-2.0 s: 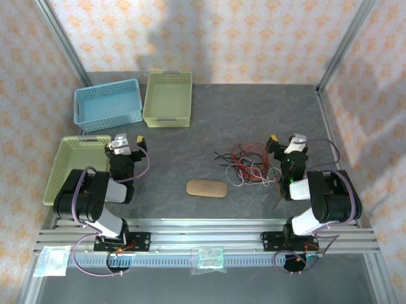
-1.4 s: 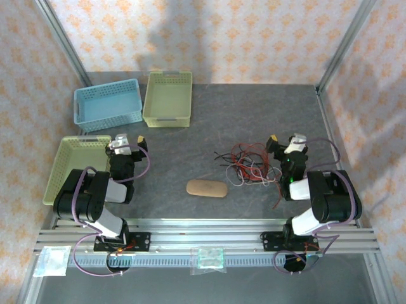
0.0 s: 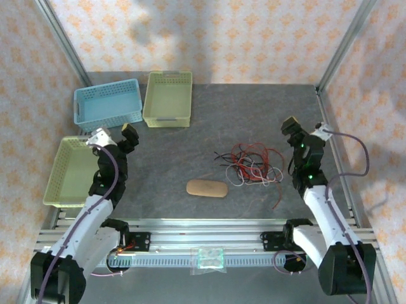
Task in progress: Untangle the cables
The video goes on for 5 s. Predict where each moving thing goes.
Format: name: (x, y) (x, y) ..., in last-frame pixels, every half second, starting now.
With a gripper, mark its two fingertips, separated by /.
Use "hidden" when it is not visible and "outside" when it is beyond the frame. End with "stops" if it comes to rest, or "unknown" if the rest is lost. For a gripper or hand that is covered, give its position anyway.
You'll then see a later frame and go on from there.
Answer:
light green plastic basket: (168, 99) (168, 99) (168, 99) (168, 99) (170, 99) (177, 100) (202, 106) (222, 109) (229, 109) (235, 108) (235, 108)
robot's left gripper: (105, 138)/(125, 126) (121, 130)/(142, 118) (127, 136)/(147, 125) (130, 139)/(144, 126) (131, 134)/(144, 121) (132, 133)/(148, 121) (160, 126)/(177, 118) (197, 122)/(214, 118) (193, 127)/(212, 122) (131, 124)/(150, 112) (91, 140)/(105, 121)
robot's right gripper: (293, 119)/(310, 133) (254, 124)/(271, 135) (203, 117)/(221, 122) (186, 106)/(200, 110) (189, 109)/(196, 111) (195, 108)/(195, 109) (222, 114)/(223, 114) (257, 119)/(258, 119) (253, 116)/(265, 117) (235, 110)/(249, 111) (197, 115)/(212, 115)

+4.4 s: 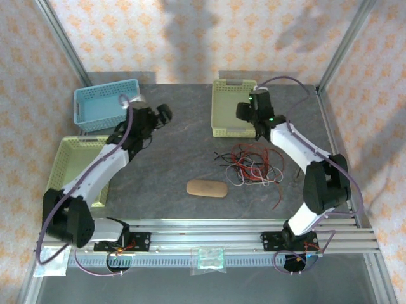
blue plastic basket: (108, 105) (108, 105) (108, 105) (108, 105) (108, 105) (108, 105) (109, 105) (122, 105) (150, 103) (160, 102) (162, 101)
robot's left gripper: (146, 120)/(166, 110) (95, 138)/(110, 119) (90, 141)/(103, 122) (101, 128)/(109, 108) (107, 127)/(112, 110) (112, 127)/(116, 115) (113, 125)/(116, 118) (115, 124)/(118, 120) (132, 112)/(136, 110) (141, 112)/(148, 110) (138, 115)/(147, 111)
robot's right gripper: (242, 108)/(257, 110) (204, 116)/(218, 117) (195, 114)/(210, 115) (212, 111)/(227, 114) (220, 112)/(236, 116) (226, 112)/(242, 116) (228, 112)/(244, 117) (235, 114)/(250, 119) (241, 116)/(256, 121) stops

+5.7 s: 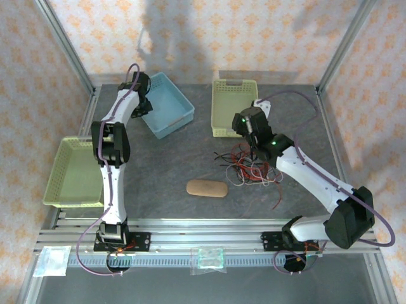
light green plastic basket: (235, 108) (235, 108) (235, 108) (241, 108) (249, 108) stops
blue plastic basket: (164, 106) (171, 113) (185, 110) (194, 109) (202, 110) stops
light green plastic basket: (80, 172) (80, 172) (80, 172) (80, 172) (80, 172) (80, 172) (80, 172) (87, 171) (106, 167) (110, 166) (114, 157)
robot's left gripper: (138, 115)/(141, 114) (145, 116)/(146, 115) (163, 106)/(164, 106) (171, 109)/(172, 109) (180, 109)/(188, 107) (154, 102)/(169, 98) (102, 152)/(119, 143) (107, 165)/(122, 156) (132, 154)/(144, 148) (132, 160)/(139, 157) (135, 160)/(138, 159)
robot's right gripper: (240, 117)/(255, 121) (239, 118)/(254, 122) (243, 117)/(257, 120) (243, 118)/(257, 121) (243, 121)/(258, 124) (218, 123)/(232, 125) (170, 123)/(184, 122) (178, 123)/(193, 122) (196, 119)/(210, 120) (195, 123)/(208, 123) (195, 122)/(208, 123)

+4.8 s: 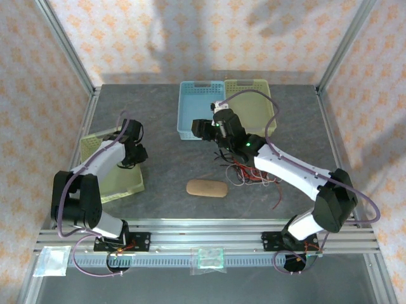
light green plastic basket: (110, 166) (118, 144) (126, 122) (141, 107) (151, 104) (152, 105) (152, 105) (153, 106) (154, 109) stops
robot's left gripper: (135, 160)/(139, 159) (135, 153)/(136, 153) (145, 120)/(146, 120) (164, 106)/(165, 106) (169, 101)/(176, 100) (153, 108)/(156, 108) (157, 114)/(160, 113) (164, 119)/(168, 119) (167, 129)/(171, 129) (168, 131)/(172, 131) (160, 120)/(168, 120)
robot's right gripper: (195, 123)/(208, 123) (198, 121)/(211, 122) (208, 111)/(220, 112) (210, 117)/(222, 118) (213, 117)/(226, 118) (210, 114)/(222, 116) (205, 109)/(217, 111) (206, 113)/(218, 116) (207, 112)/(219, 114) (208, 114)/(219, 116) (219, 121)/(231, 123)

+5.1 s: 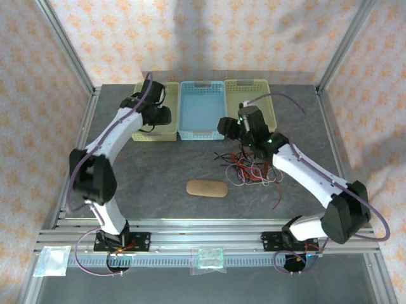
white cable: (254, 174) (254, 174) (254, 174) (254, 174) (254, 173) (254, 173) (255, 170) (256, 167) (257, 164) stops
robot's left gripper: (159, 119)/(167, 118) (187, 147)/(199, 146) (216, 165)/(230, 165) (217, 167)/(230, 166) (211, 167)/(224, 165) (211, 166)/(224, 164) (200, 142)/(220, 141) (207, 134)/(224, 144) (223, 145)/(232, 158) (238, 144)/(241, 149) (242, 139)/(244, 142)
robot's right gripper: (222, 123)/(234, 126) (230, 145)/(245, 147) (239, 165)/(247, 166) (242, 173)/(248, 174) (241, 177)/(247, 178) (243, 177)/(243, 177) (241, 152)/(241, 152) (241, 130)/(241, 130) (233, 119)/(233, 119) (231, 115)/(231, 115) (234, 114)/(234, 114)

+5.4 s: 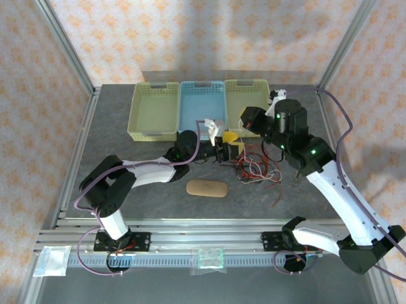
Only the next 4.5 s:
white cable: (258, 162) (258, 162) (258, 161) (255, 161) (252, 161) (251, 160) (249, 160) (249, 159) (252, 156) (259, 153)
robot's left gripper: (238, 136)/(243, 144) (246, 134)/(249, 138) (247, 137)/(247, 137) (241, 134)/(241, 134) (236, 131)/(236, 131) (232, 131)/(232, 131) (230, 128)/(230, 128) (229, 128)/(230, 128) (226, 120)/(234, 121) (215, 126)/(226, 127)
robot's right gripper: (243, 111)/(243, 111) (244, 112)/(244, 112) (247, 115)/(251, 117) (266, 129)/(282, 135) (243, 141)/(264, 140) (235, 152)/(252, 148) (232, 154)/(245, 150) (236, 148)/(239, 148) (237, 141)/(237, 141) (243, 132)/(243, 132)

